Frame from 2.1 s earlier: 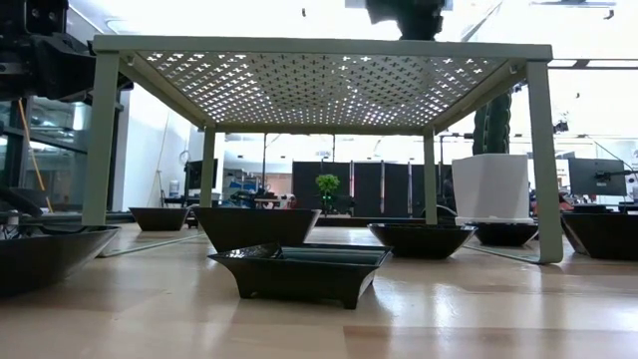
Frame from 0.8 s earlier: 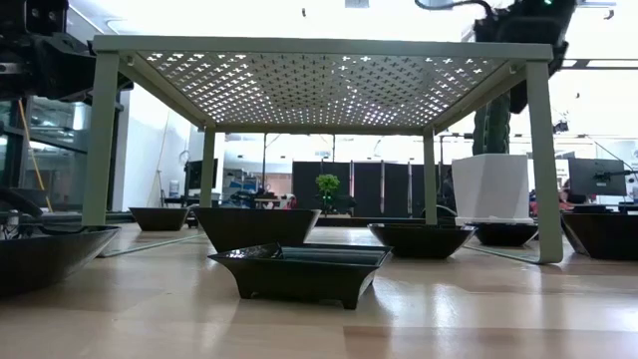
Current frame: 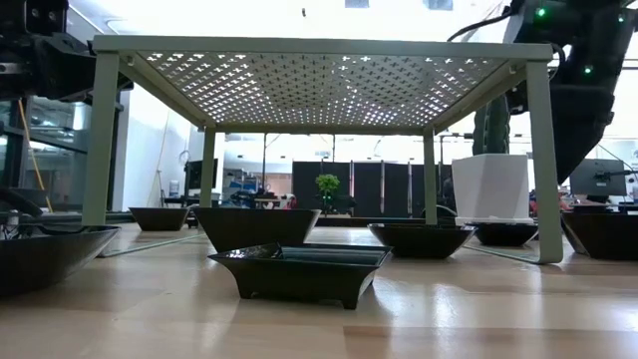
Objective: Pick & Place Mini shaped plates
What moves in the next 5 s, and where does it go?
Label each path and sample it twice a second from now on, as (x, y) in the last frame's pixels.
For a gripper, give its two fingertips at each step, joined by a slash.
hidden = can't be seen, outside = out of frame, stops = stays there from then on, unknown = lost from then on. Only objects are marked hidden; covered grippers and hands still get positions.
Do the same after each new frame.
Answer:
robot's right gripper: (554, 183)/(556, 184) (519, 178)/(528, 181) (517, 201)/(527, 202) (516, 221)/(527, 219) (509, 224)/(520, 222) (509, 225)/(520, 223) (509, 225)/(520, 223) (509, 225)/(520, 224) (514, 238)/(526, 237) (515, 236)/(520, 236) (518, 235)/(519, 235)

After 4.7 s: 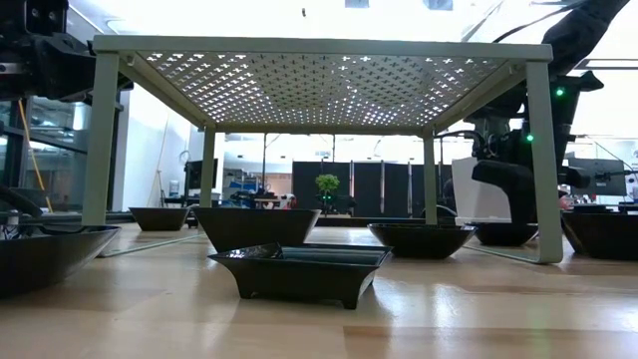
small black square plate: (510, 233) (513, 222) (517, 211) (516, 202) (500, 178) (465, 124) (426, 62) (397, 14) hidden hidden hidden
robot's right gripper: (517, 236)/(519, 236) (518, 230)/(518, 230) (515, 208)/(515, 208) (510, 194)/(510, 194) (500, 182)/(500, 182) (458, 104)/(458, 104) (420, 42)/(420, 42) (404, 10)/(404, 10) outside outside outside

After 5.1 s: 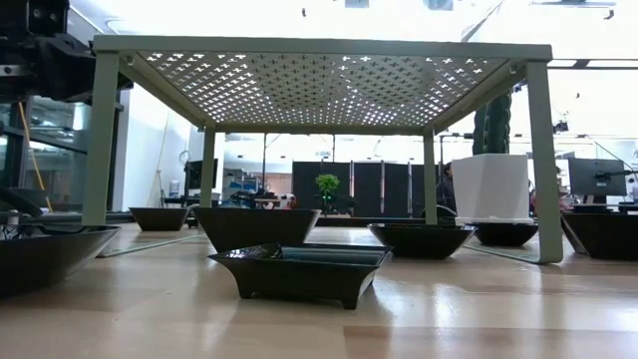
robot's left gripper: (143, 50)/(129, 50) (165, 52)/(161, 53) (169, 16)/(168, 15) outside outside (302, 9)/(309, 14) (303, 16)/(312, 14) (299, 27)/(313, 28) (319, 1)/(310, 33) (320, 6)/(303, 39) (316, 24)/(298, 50)
robot's right gripper: outside outside (356, 35)/(356, 35) (346, 58)/(346, 58) (351, 57)/(351, 56) (348, 57)/(348, 57) (346, 62)/(346, 62) (345, 54)/(345, 54) (343, 58)/(343, 58) (336, 60)/(336, 60) (331, 54)/(331, 54)

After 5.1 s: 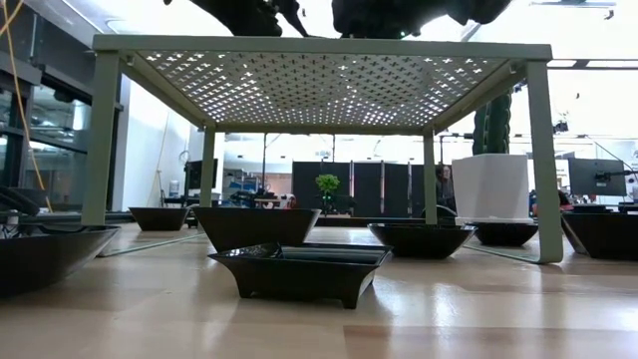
robot's left gripper: (314, 26)/(297, 49) (315, 28)/(303, 44) (315, 28)/(303, 44) (313, 30)/(305, 41) (312, 31)/(307, 39) (309, 36)/(308, 37) (309, 36)/(308, 37) (304, 38)/(304, 38) (280, 30)/(280, 30) (240, 58)/(240, 58) (214, 55)/(214, 55)
robot's right gripper: (331, 55)/(331, 55) (329, 58)/(329, 58) (329, 58)/(329, 58) (328, 58)/(328, 58) (327, 58)/(327, 58) (328, 60)/(328, 60) (327, 61)/(327, 57) (328, 54)/(329, 32) (352, 48)/(355, 26) (362, 35)/(368, 14) (362, 35)/(368, 15)

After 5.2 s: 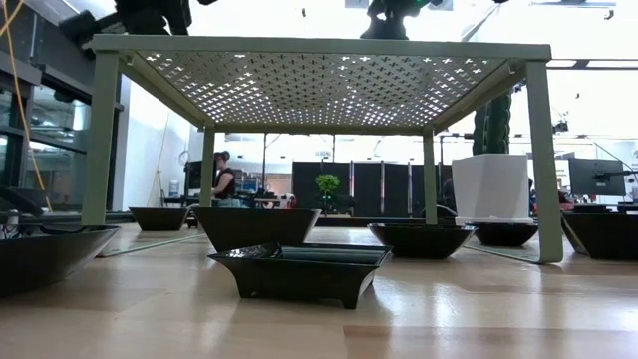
robot's left gripper: (202, 47)/(202, 47) (197, 63)/(197, 63) (205, 69)/(205, 69) (220, 56)/(220, 56) (224, 53)/(224, 53) (212, 65)/(212, 65) (218, 61)/(212, 64) (222, 44)/(216, 48) (212, 9)/(208, 13) (206, 47)/(205, 50) (199, 113)/(197, 114)
robot's right gripper: (362, 35)/(368, 15) (362, 35)/(368, 15) (362, 36)/(369, 16) (362, 36)/(369, 16) (363, 37)/(370, 16) (363, 37)/(370, 17) (363, 37)/(370, 17) (366, 39)/(373, 20) (369, 41)/(378, 23) (373, 43)/(382, 25) (373, 50)/(382, 33)

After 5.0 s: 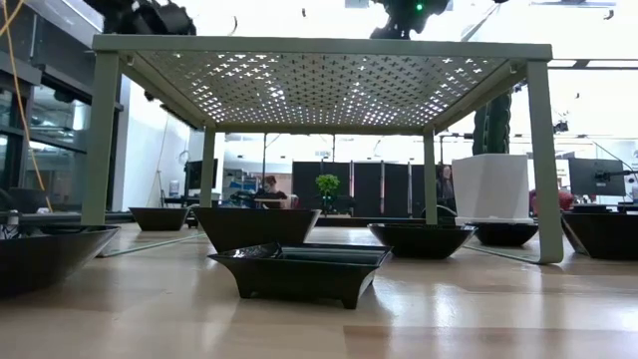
robot's left gripper: (199, 113)/(197, 114) (197, 165)/(195, 166) (205, 174)/(203, 174) (206, 182)/(202, 181) (205, 192)/(199, 191) (211, 201)/(204, 202) (207, 205)/(200, 206) (206, 206)/(199, 206) (205, 212)/(198, 212) stops

